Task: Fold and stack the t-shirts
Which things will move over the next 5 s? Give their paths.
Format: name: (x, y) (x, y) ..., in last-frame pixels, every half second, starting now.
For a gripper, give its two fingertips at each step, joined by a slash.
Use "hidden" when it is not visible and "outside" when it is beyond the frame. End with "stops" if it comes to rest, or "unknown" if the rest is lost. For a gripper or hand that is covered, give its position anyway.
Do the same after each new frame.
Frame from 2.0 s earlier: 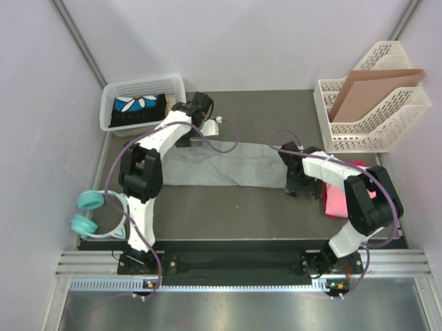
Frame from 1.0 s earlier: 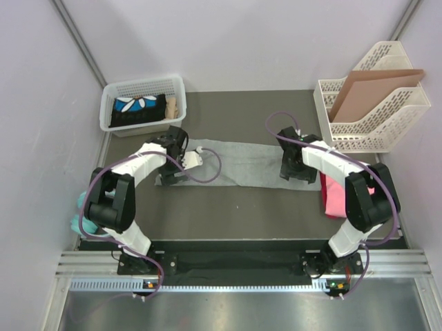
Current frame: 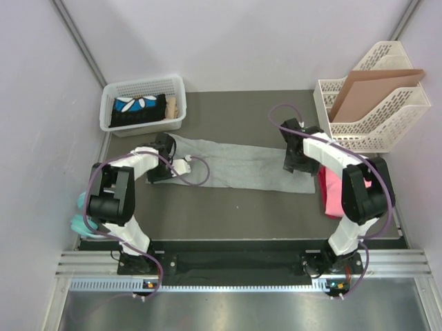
gray t-shirt: (230, 165) (222, 168) (216, 173) stops
robot's left gripper: (151, 180)/(151, 180) (138, 183)/(138, 183) (133, 182)/(133, 183) (132, 163)/(136, 173) (152, 169)/(155, 178) (150, 177)/(153, 185) stops
robot's right gripper: (295, 171)/(312, 174) (293, 181)/(310, 183) (300, 189)/(319, 191) (287, 168)/(303, 169) (290, 167)/(300, 168) (296, 168)/(296, 168) (298, 171)/(298, 172) (303, 174)/(303, 174) (299, 170)/(316, 172) (297, 192)/(306, 194) (296, 193)/(304, 195)

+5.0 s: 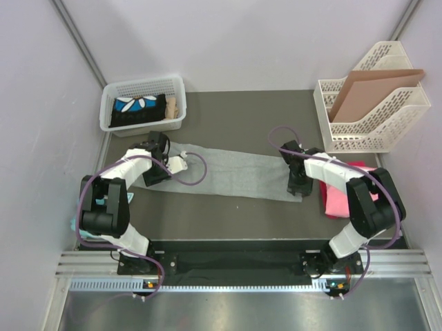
robot's left gripper: (147, 175)/(150, 185) (147, 178)/(150, 187) (147, 178)/(150, 187) (149, 168)/(152, 177) (181, 165)/(184, 174) (182, 163)/(185, 172) (179, 159)/(183, 168) (182, 165)/(183, 167) (190, 150)/(190, 150) (191, 157)/(193, 164) (178, 156)/(182, 168)
robot's right gripper: (296, 193)/(304, 195) (299, 193)/(300, 194) (303, 203)/(306, 203) (293, 179)/(306, 182) (279, 176)/(288, 177) (279, 175)/(287, 176) (279, 175)/(287, 176) (279, 175)/(286, 176) (279, 175)/(286, 176) (279, 176)/(287, 177) (289, 175)/(309, 181)

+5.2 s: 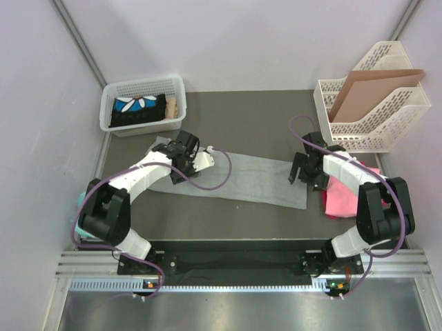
gray t-shirt: (220, 177) (219, 176) (220, 175) (233, 176) (226, 174) (217, 174) stops
robot's left gripper: (174, 167)/(178, 179) (158, 167)/(163, 177) (158, 164)/(164, 175) (160, 164)/(165, 175) (159, 163)/(164, 174) (156, 165)/(161, 176) (155, 165)/(161, 177) (154, 165)/(160, 177) (153, 160)/(159, 171) stops
robot's right gripper: (293, 183)/(313, 189) (295, 186)/(307, 191) (288, 184)/(289, 184) (315, 184)/(315, 184) (271, 162)/(271, 162) (243, 171)/(243, 171) (232, 173)/(233, 173) (214, 175)/(235, 173) (218, 178)/(237, 178) (203, 183)/(222, 183) (213, 179)/(232, 182)

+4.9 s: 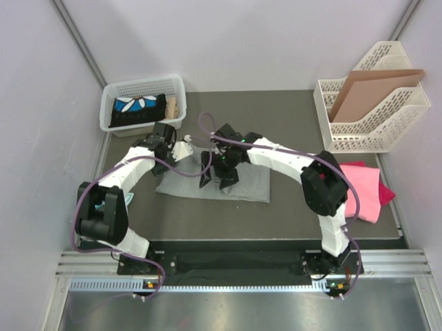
gray t-shirt: (214, 174) (214, 174) (214, 174) (214, 174) (214, 174) (214, 174) (214, 174) (228, 173) (253, 172) (260, 169) (247, 171)
robot's left gripper: (151, 159)/(156, 171) (152, 153)/(159, 165) (205, 154)/(209, 168) (235, 164)/(239, 176) (228, 176)/(232, 188) (211, 175)/(215, 187) (175, 153)/(183, 164) (171, 165)/(179, 176) (174, 166)/(182, 177) (162, 162)/(171, 174) (154, 163)/(163, 174)
robot's right gripper: (201, 185)/(220, 187) (224, 176)/(243, 179) (262, 163)/(278, 170) (266, 177)/(280, 183) (265, 178)/(274, 183) (262, 177)/(270, 182) (259, 179)/(261, 181) (270, 180)/(271, 180) (303, 180)/(303, 180) (299, 151)/(299, 151) (252, 161)/(253, 161)

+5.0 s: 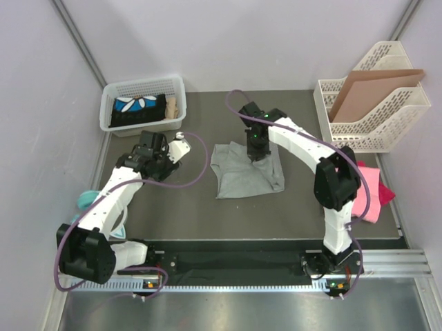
gray t-shirt: (247, 171) (242, 172) (241, 172) (238, 172) stops
robot's left gripper: (155, 163)/(164, 174) (153, 167)/(162, 178) (152, 168)/(161, 179) (150, 169)/(160, 180) (159, 153)/(168, 165) (206, 156)/(212, 169) (227, 161)/(232, 173) (207, 189)/(210, 200) (190, 161)/(195, 174) (200, 143)/(207, 155) (220, 136)/(227, 144)
robot's right gripper: (254, 160)/(255, 160) (234, 160)/(235, 160) (225, 172)/(225, 172) (204, 178)/(220, 176) (231, 159)/(245, 164) (221, 160)/(232, 166) (222, 164)/(232, 170) (223, 163)/(233, 170) (224, 150)/(235, 158) (243, 171)/(253, 178) (248, 182)/(258, 188)

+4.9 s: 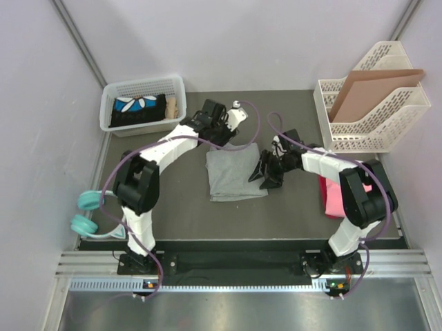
gray t-shirt: (237, 172) (237, 172) (236, 171) (235, 168) (234, 166) (230, 166) (227, 167) (227, 167) (227, 167) (225, 167) (222, 166)
robot's left gripper: (219, 135)/(226, 143) (218, 141)/(225, 149) (213, 148)/(219, 155) (203, 166)/(209, 174) (210, 177)/(216, 186) (222, 191)/(226, 199) (233, 175)/(238, 184) (217, 150)/(224, 157) (215, 160)/(221, 166) (210, 166)/(217, 172) (207, 167)/(213, 174)
robot's right gripper: (249, 181)/(259, 187) (249, 191)/(259, 196) (251, 189)/(258, 193) (262, 165)/(270, 169) (254, 151)/(261, 155) (236, 146)/(243, 150) (245, 143)/(262, 151) (256, 178)/(275, 187) (247, 172)/(265, 182) (234, 175)/(246, 182) (233, 176)/(239, 180)

